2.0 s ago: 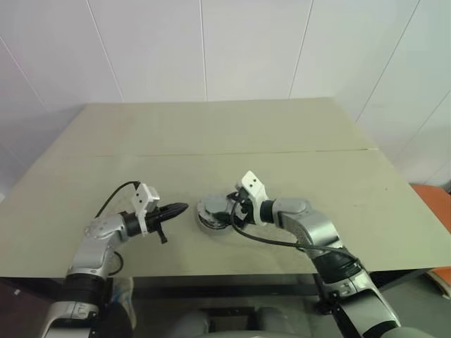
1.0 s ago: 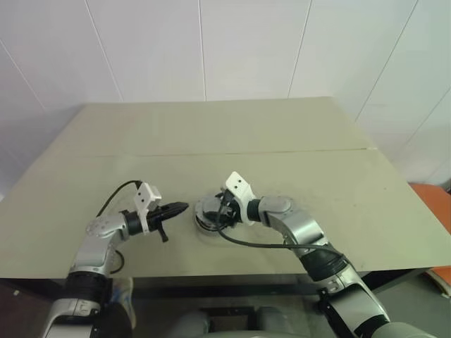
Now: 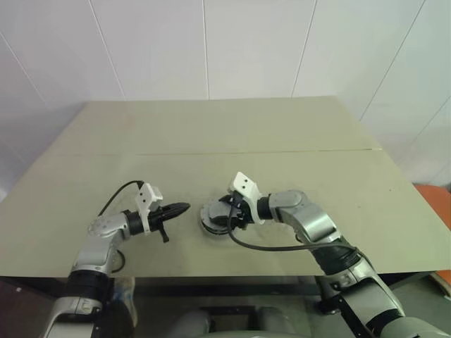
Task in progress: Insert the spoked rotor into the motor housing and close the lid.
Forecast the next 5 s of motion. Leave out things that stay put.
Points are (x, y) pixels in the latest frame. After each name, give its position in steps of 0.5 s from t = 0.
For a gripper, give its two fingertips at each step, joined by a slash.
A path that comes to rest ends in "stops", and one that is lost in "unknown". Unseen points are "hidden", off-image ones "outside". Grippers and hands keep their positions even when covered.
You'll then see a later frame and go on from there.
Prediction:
gray round lid: (218, 214) (218, 218) (220, 220) (222, 221) (223, 223) (225, 226) (226, 226) (226, 227) (228, 227) stops
round metal motor housing: (218, 221) (218, 223) (219, 224) (221, 225) (223, 228) (225, 230) (226, 230) (226, 231) (228, 231) stops
left gripper: (190, 204)/(189, 206) (191, 205)/(190, 207) (192, 206)/(190, 208) (193, 207)/(192, 209) (195, 208)/(193, 210) (196, 207)/(194, 209) (208, 207)/(207, 210) (237, 205)/(236, 209) (230, 225)/(228, 227) stops
right gripper: (209, 220)/(218, 200) (211, 225)/(218, 204) (213, 229)/(218, 206) (215, 230)/(219, 207) (216, 232)/(221, 209) (219, 235)/(222, 212) (219, 235)/(222, 212) (221, 236)/(223, 212) (221, 236)/(223, 212) (220, 233)/(228, 208) (239, 223)/(248, 204)

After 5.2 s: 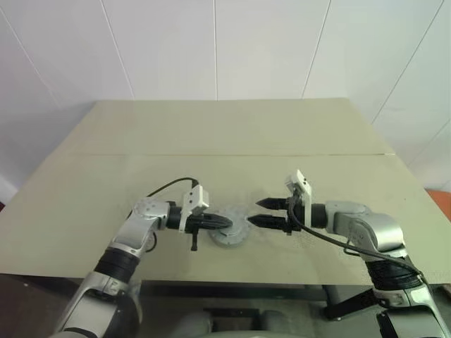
gray round lid: (230, 225) (228, 225) (226, 225) (224, 225) (220, 224) (215, 222) (213, 217) (209, 210) (212, 181) (207, 156) (203, 157)
round metal motor housing: (230, 230) (228, 230) (226, 230) (224, 230) (220, 228) (215, 226) (213, 222) (209, 214) (212, 185) (207, 161) (203, 161)
left gripper: (233, 223)/(231, 225) (229, 223)/(227, 225) (225, 223)/(223, 225) (223, 223)/(221, 225) (222, 221)/(220, 223) (222, 217)/(220, 219) (213, 203)/(211, 205) (198, 180)/(197, 184) (191, 171)/(189, 177) (191, 161)/(190, 174) (190, 152)/(191, 171)
right gripper: (247, 219)/(256, 203) (248, 214)/(255, 211) (240, 236)/(243, 234) (232, 239)/(235, 239) (226, 230)/(229, 233) (225, 218)/(229, 223) (224, 213)/(228, 218) (220, 204)/(225, 210) (223, 176)/(228, 184) (219, 153)/(223, 162) (214, 152)/(219, 161)

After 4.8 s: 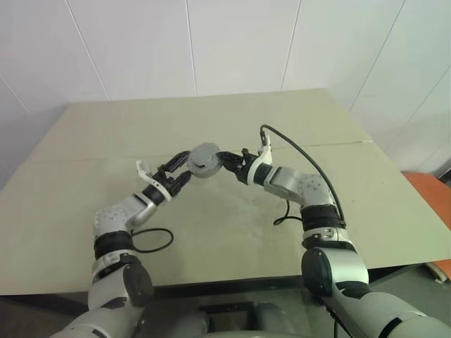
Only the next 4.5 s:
gray round lid: (205, 158) (201, 155) (196, 153) (183, 150) (157, 145) (124, 156) (113, 168) (115, 173) (118, 179) (114, 180)
round metal motor housing: (205, 162) (201, 159) (197, 157) (184, 154) (158, 149) (125, 160) (114, 171) (115, 178) (118, 183) (114, 184)
left gripper: (191, 151)/(192, 172) (189, 152)/(191, 170) (188, 152)/(190, 168) (175, 150)/(178, 163) (150, 145)/(153, 156) (122, 154)/(126, 163) (113, 165)/(117, 172) (117, 171)/(123, 177) (116, 179)/(140, 177) (176, 152)/(200, 159)
right gripper: (216, 154)/(221, 162) (212, 150)/(217, 158) (209, 146)/(214, 155) (205, 145)/(209, 152) (198, 145)/(202, 148) (195, 146)/(198, 148) (195, 149)/(197, 151) (195, 149)/(197, 151) (197, 153)/(200, 155) (221, 160)/(239, 153)

